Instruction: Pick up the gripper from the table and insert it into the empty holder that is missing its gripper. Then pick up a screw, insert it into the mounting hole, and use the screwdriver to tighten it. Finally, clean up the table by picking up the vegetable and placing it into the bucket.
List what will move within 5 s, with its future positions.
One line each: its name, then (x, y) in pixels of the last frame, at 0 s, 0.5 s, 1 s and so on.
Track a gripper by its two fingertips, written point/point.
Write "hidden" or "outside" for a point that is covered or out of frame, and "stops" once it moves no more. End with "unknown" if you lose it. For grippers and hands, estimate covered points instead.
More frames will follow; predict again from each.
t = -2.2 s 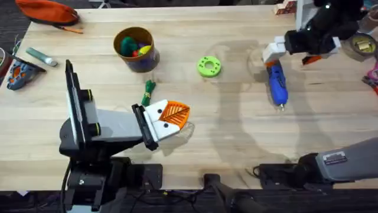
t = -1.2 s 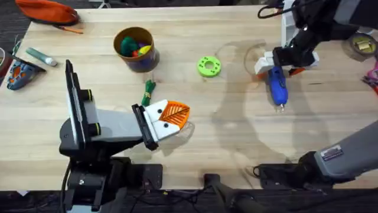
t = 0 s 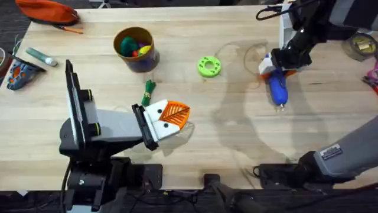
blue electric screwdriver: (276, 82) (273, 80) (277, 74) (290, 49) (308, 14) (302, 9) (276, 9) (243, 11) (225, 18) (211, 24) (197, 30)
right gripper: (264, 78)/(285, 76) (265, 77)/(282, 76) (268, 70)/(286, 70) (270, 66)/(288, 66) outside outside outside outside (212, 3)/(224, 14) (194, 10)/(211, 29) (174, 20)/(196, 48)

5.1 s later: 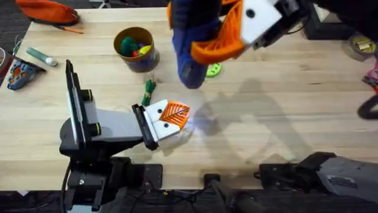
blue electric screwdriver: (194, 31) (183, 35) (165, 41) (154, 48) (143, 56) (137, 63) (136, 65) (133, 65) (131, 65) (131, 68) (132, 70)
right gripper: (170, 22)/(193, 51) (155, 36)/(182, 68) (139, 51)/(166, 81) (128, 60)/(158, 91) (125, 68)/(150, 98) (127, 71)/(145, 99) (127, 71)/(144, 98) (125, 70)/(141, 97) (123, 70)/(139, 96) stops

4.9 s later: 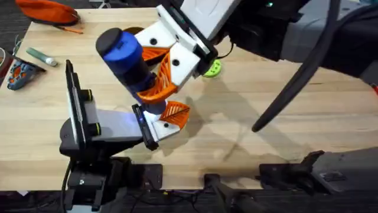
blue electric screwdriver: (131, 70) (136, 69) (143, 52) (149, 36) (174, 28) (212, 26) (249, 24) (266, 34) (268, 53) (265, 62) (264, 60)
right gripper: (122, 71)/(138, 95) (126, 68)/(141, 93) (128, 43)/(140, 63) (130, 17)/(140, 32) (157, 8)/(162, 22) (201, 10)/(200, 25) (245, 12)/(237, 28) (261, 25)/(255, 41) (260, 46)/(260, 61) (256, 56)/(258, 70) (249, 53)/(262, 78)

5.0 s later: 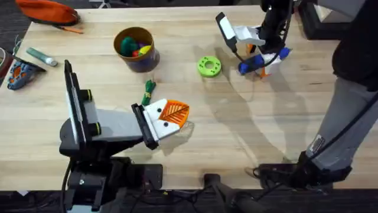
left gripper: (188, 105)/(189, 107) (188, 105)/(189, 106) (188, 105)/(189, 106) (188, 104)/(189, 106) (187, 102)/(187, 104) (186, 100)/(187, 102) (180, 91)/(193, 113) (172, 84)/(194, 113) (150, 78)/(181, 100) (125, 79)/(164, 93) (111, 78)/(154, 86)
right gripper: (249, 53)/(262, 78) (256, 41)/(265, 69) (241, 0)/(246, 12) outside outside outside outside outside outside outside outside

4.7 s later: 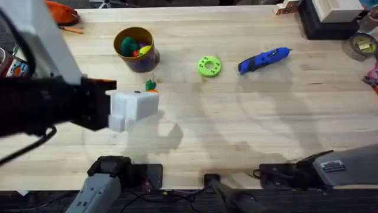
green toy asparagus bundle: (148, 93) (148, 93) (148, 93) (148, 93) (148, 93) (148, 93) (149, 94) (149, 93) (133, 37) (129, 28) (136, 39)
left gripper: (116, 82)/(157, 91) (108, 76)/(151, 83) (113, 79)/(153, 83) (119, 84)/(155, 86) (127, 89)/(160, 92) (134, 95)/(163, 99) (144, 96)/(154, 99) (146, 96)/(151, 98) (129, 39)/(135, 41) (127, 32)/(133, 34) (132, 39)/(141, 42)

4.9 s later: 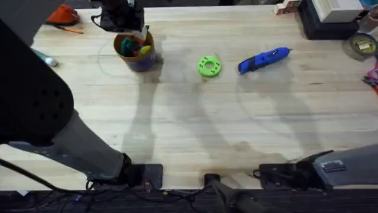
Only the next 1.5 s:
left gripper: (134, 40)/(139, 42) (124, 37)/(151, 42) (115, 28)/(148, 32) (104, 32)/(144, 36)

